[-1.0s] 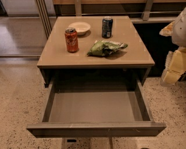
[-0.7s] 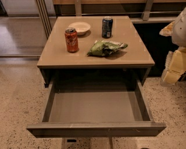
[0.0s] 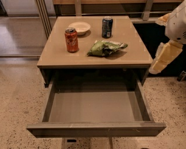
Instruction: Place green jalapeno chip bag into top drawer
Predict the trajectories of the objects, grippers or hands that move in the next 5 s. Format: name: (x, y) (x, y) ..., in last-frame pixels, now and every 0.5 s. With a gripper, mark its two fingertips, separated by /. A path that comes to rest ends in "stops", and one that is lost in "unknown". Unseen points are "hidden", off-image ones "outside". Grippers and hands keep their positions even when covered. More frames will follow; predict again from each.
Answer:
green jalapeno chip bag: (106, 48) (106, 48) (106, 48) (106, 48) (106, 48) (106, 48) (106, 48) (106, 48) (104, 48) (104, 48) (103, 51)
robot gripper with yellow fingers: (156, 22)/(153, 72) (146, 16)/(139, 63) (142, 21)/(135, 66) (134, 26)/(128, 69) (127, 30)/(121, 63) (120, 36)/(116, 55) (117, 37)/(113, 54) (114, 38)/(110, 54) (111, 42)/(110, 50) (111, 44)/(111, 50) (111, 44)/(112, 51)

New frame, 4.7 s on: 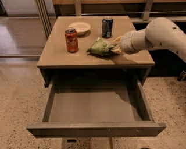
green jalapeno chip bag: (103, 47) (103, 53) (103, 59) (102, 65) (101, 70) (101, 81) (101, 92) (101, 100) (99, 102) (99, 104) (100, 104)
robot gripper with yellow fingers: (111, 44)/(111, 50) (112, 45)/(113, 51) (112, 45)/(115, 53) (112, 50)/(115, 57) (111, 55)/(115, 62) (110, 67)/(113, 74) (108, 79)/(112, 86) (106, 89)/(110, 94) (105, 92)/(109, 98) (105, 94)/(108, 100) (104, 91)/(110, 104)

